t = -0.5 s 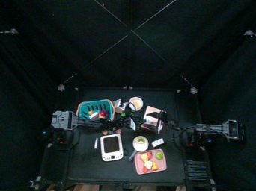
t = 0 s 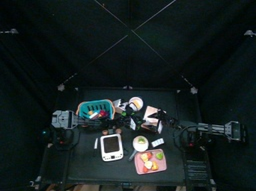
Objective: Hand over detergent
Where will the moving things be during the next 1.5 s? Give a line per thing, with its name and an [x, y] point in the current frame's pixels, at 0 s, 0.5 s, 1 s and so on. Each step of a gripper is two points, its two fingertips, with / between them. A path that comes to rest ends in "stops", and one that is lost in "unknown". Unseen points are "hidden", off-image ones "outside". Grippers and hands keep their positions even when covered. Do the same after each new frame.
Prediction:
detergent bottle: [141, 122] [146, 120] stops
right gripper: [144, 126]/[148, 116] [144, 123]/[147, 114] [144, 122]/[147, 115] [144, 120]/[146, 117]

